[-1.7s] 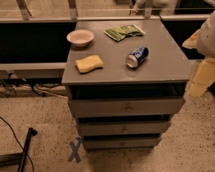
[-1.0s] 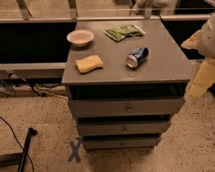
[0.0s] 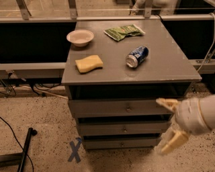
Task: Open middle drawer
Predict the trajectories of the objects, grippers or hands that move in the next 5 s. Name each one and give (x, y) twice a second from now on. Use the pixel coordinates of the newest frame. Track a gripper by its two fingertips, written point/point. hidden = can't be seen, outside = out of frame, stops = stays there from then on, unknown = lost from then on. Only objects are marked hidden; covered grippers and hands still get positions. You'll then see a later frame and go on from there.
robot gripper: (157, 100)/(160, 154) (161, 107)/(161, 159) (171, 112)/(168, 162) (181, 116)/(177, 165) (187, 119)/(182, 167) (177, 119)/(176, 166) (167, 123)/(169, 166) (163, 127)/(164, 167) (159, 127)/(162, 166) (154, 125)/(159, 161) (150, 122)/(157, 156)

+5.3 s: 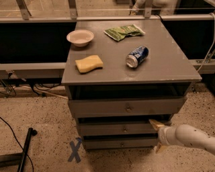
gray wooden drawer: (124, 126) (124, 126) (124, 126) (124, 126) (124, 129) (125, 130) (125, 131) (125, 131) (125, 131) (125, 132) (125, 134)
robot gripper: (149, 120)/(156, 153) (148, 119)/(153, 145) (147, 119)/(150, 138) (147, 120)/(148, 134) (147, 123)/(148, 136) (149, 126)/(151, 143) (148, 127)/(154, 149) (149, 122)/(155, 155) (147, 124)/(152, 151) (147, 129)/(149, 145) (147, 135)/(150, 146)

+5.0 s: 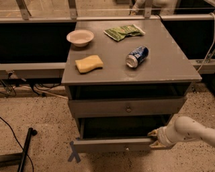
gray wooden drawer: (125, 134) (126, 136) (126, 136) (126, 136) (126, 136) (126, 136) (126, 137) (126, 139) stops
robot gripper: (147, 135)/(150, 146) (151, 137)/(156, 153) (150, 131)/(163, 162) (147, 129)/(163, 163) (147, 133)/(159, 160) (147, 139)/(156, 158) (148, 140)/(157, 160) (152, 145)/(159, 159) (154, 145)/(158, 152) (150, 142)/(153, 146) (146, 139)/(148, 140)

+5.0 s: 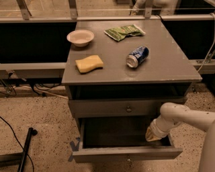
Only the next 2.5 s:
gray wooden drawer: (126, 139) (126, 140) (127, 142) (128, 144) stops
robot gripper: (146, 139)/(148, 140) (148, 144)/(149, 145) (149, 149)/(150, 150) (151, 153)/(153, 155) (151, 154)/(153, 156) (152, 155)/(154, 157)

